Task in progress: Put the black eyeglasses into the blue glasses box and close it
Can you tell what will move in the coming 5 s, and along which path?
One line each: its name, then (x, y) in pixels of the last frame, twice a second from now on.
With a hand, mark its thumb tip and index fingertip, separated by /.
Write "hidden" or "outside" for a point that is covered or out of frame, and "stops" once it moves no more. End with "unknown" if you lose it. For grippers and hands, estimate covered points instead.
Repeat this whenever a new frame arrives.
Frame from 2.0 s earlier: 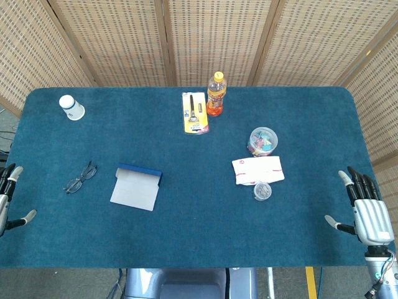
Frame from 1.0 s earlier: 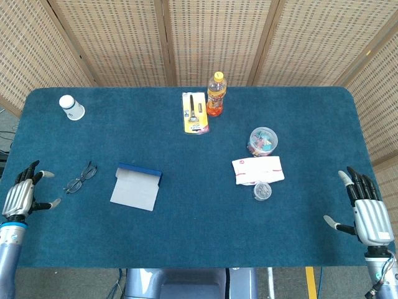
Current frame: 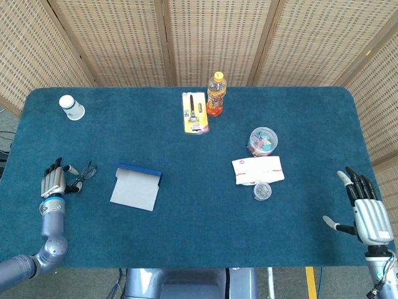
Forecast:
black eyeglasses: (81, 178) (82, 177) (83, 176) (84, 174) (91, 169) (130, 184) (138, 188) (138, 189) (139, 186) stops
left robot hand: (80, 183)/(78, 174) (82, 183)/(80, 176) (82, 181)/(80, 176) (81, 178)/(79, 174) (86, 173)/(86, 168) (121, 183)/(120, 178) (130, 187)/(130, 182) (131, 187)/(132, 182) (132, 187)/(134, 179) (128, 189)/(137, 166) (131, 192)/(143, 160)

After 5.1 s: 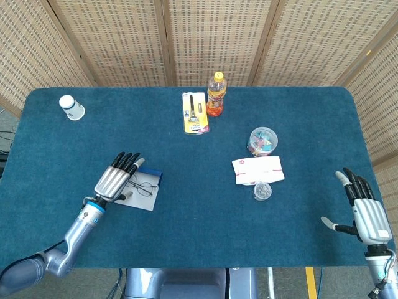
black eyeglasses: (139, 186) (141, 182) (141, 178) (141, 178) (141, 178) (141, 178) (141, 178) (141, 178) (142, 172) (144, 169) (142, 172)
blue glasses box: (137, 186) (137, 186) (137, 186) (137, 186) (137, 186) (137, 186) (137, 186) (137, 186) (139, 180) (142, 172) (140, 175)
left robot hand: (132, 192)/(144, 159) (136, 184)/(152, 150) (133, 183)/(151, 148) (127, 191)/(140, 159) (123, 203)/(131, 179) (125, 209)/(131, 189) (126, 208)/(132, 190) (127, 206)/(131, 189) (126, 197)/(131, 188) (127, 183)/(132, 174) (126, 185)/(129, 181)

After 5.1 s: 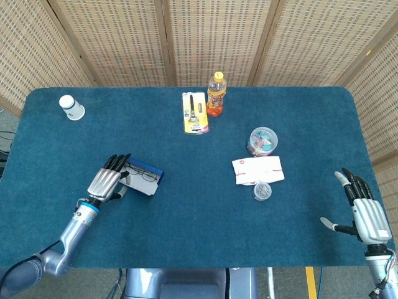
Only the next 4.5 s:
black eyeglasses: (141, 173) (126, 192) (116, 201) hidden hidden hidden hidden hidden hidden hidden
blue glasses box: (140, 176) (124, 192) (117, 201) (119, 201) stops
left robot hand: (126, 186)/(129, 183) (107, 199)/(111, 195) (103, 203)/(106, 198) (108, 197)/(114, 183) (108, 196)/(118, 166) (102, 209)/(117, 172) (109, 207)/(125, 175) (110, 204)/(120, 184) (109, 203)/(120, 176) (108, 203)/(121, 165)

